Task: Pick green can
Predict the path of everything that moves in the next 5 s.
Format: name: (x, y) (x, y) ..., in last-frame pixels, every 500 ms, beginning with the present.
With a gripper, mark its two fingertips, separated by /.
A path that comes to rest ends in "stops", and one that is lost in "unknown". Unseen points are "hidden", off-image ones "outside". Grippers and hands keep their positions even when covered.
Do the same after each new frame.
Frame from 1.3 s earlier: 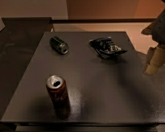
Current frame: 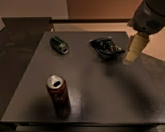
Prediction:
robot gripper: (126, 63)/(128, 24) (111, 60)/(119, 23) (93, 56)/(108, 23) (75, 52)/(96, 24) (64, 49)/(89, 27) (57, 48)/(84, 29) (53, 49)/(80, 32) (50, 51)/(77, 34) (51, 52)/(72, 37) (54, 52)/(68, 41) (56, 51)/(65, 43)

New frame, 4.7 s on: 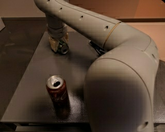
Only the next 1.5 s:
green can: (59, 45) (60, 45) (60, 40) (60, 35)
robot gripper: (55, 52)/(67, 42) (57, 51)/(65, 42) (57, 46)/(66, 38) (57, 41)/(67, 33)

